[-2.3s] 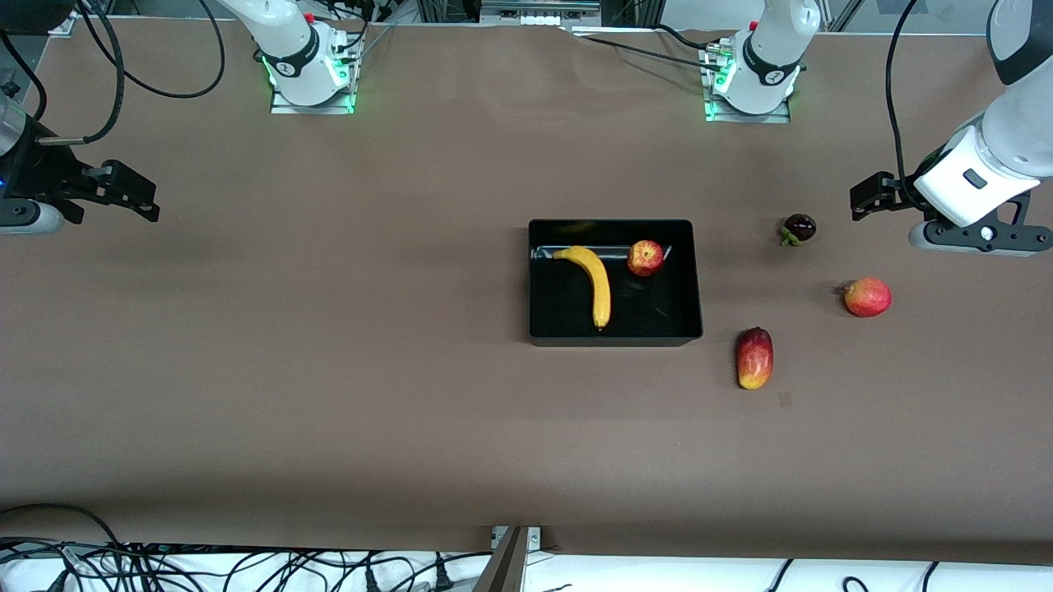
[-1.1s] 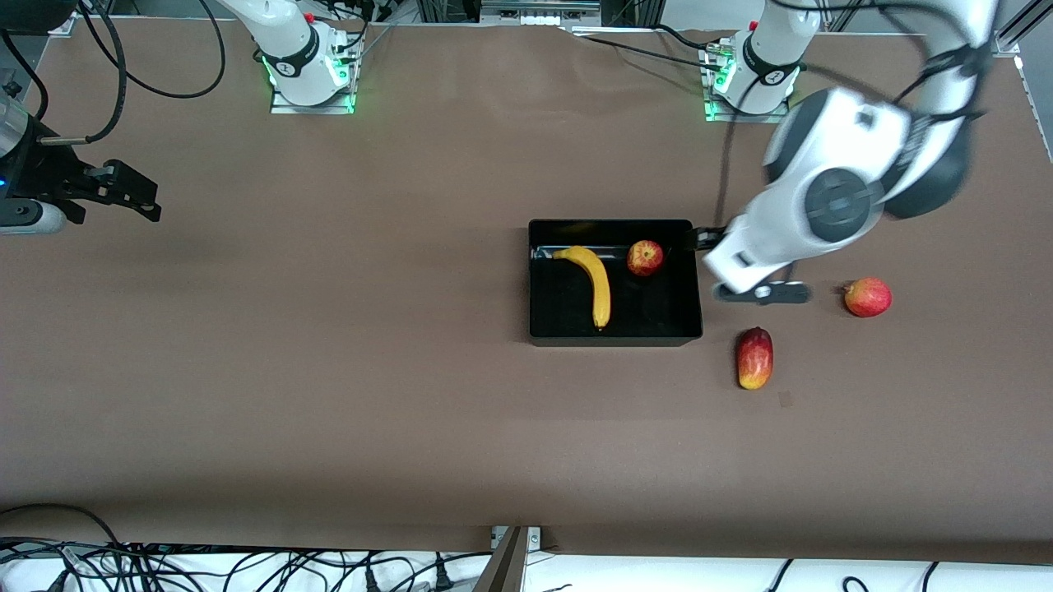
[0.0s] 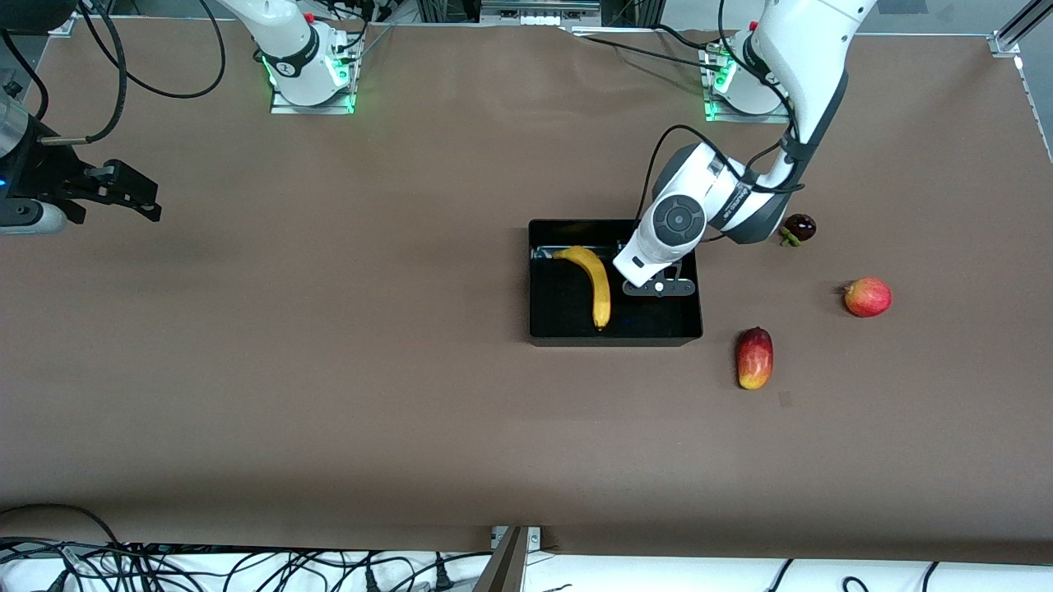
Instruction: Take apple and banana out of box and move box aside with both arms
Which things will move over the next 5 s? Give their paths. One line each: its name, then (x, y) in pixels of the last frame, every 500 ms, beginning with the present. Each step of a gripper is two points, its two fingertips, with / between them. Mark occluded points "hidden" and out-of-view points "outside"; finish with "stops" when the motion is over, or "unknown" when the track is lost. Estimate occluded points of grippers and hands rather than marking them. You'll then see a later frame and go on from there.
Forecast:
yellow banana: (594, 283) (594, 283) (594, 283) (594, 283) (594, 283) (594, 283) (594, 283) (593, 282) (590, 280) (628, 280) (729, 280)
robot's left gripper: (625, 254)/(668, 254) (630, 257)/(659, 257) (713, 244)/(748, 245) (754, 261)/(784, 265) (737, 261)/(775, 267) (729, 263)/(779, 274) (613, 274)/(662, 276) (564, 287)/(607, 286) (574, 283)/(595, 283) (597, 279)/(613, 278) (682, 273)/(701, 274)

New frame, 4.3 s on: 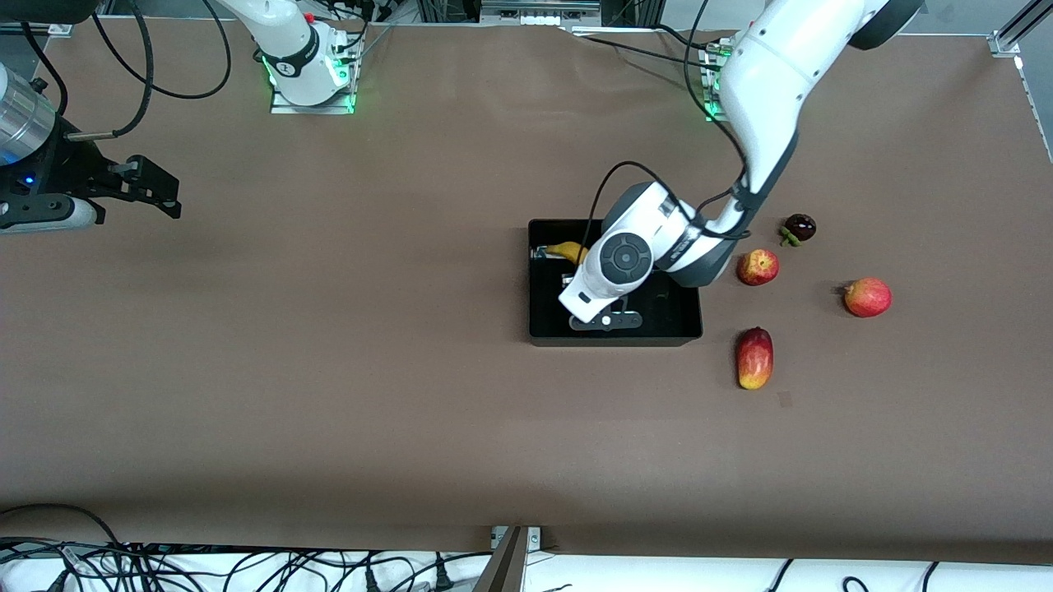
yellow banana: (589, 280) (690, 280) (783, 288) (828, 318) (813, 324) stops
black plastic box: (614, 283) (614, 283) (614, 283) (614, 283) (614, 283) (614, 283) (614, 283) (614, 283) (601, 292) (489, 328) (350, 333)
robot's left gripper: (582, 285)/(597, 284) (631, 267)/(649, 266) (794, 297)/(813, 302) (818, 327)/(833, 333) (803, 324)/(837, 339) (817, 277)/(869, 302) (855, 223)/(920, 238) (885, 199)/(954, 201) (876, 195)/(944, 196) stops
robot's right gripper: (106, 217)/(175, 213) (106, 217)/(175, 213) (102, 218)/(171, 214) (206, 239)/(267, 226) (345, 265)/(398, 259) (458, 267)/(505, 266) (503, 256)/(546, 253) (518, 263)/(542, 261) (522, 273)/(524, 273) (395, 300)/(396, 300) (256, 313)/(258, 313)

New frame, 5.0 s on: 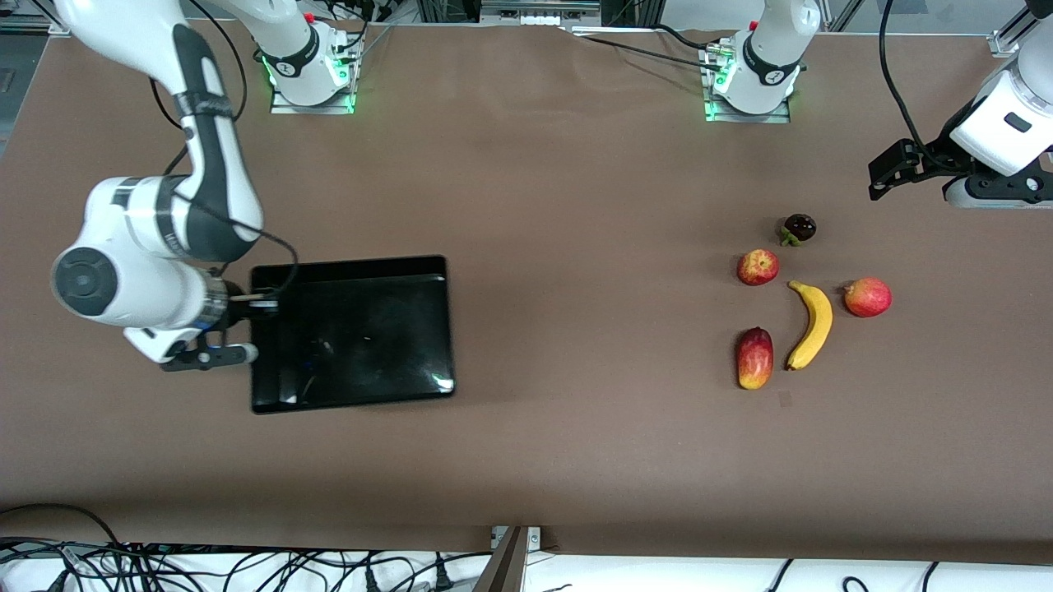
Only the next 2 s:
black plastic box: (352, 334) (328, 327) (304, 321) stops
robot's right gripper: (261, 313)/(263, 313) (226, 307)/(228, 307) (225, 301)/(230, 301) (196, 299)/(237, 295) (124, 259)/(184, 253)

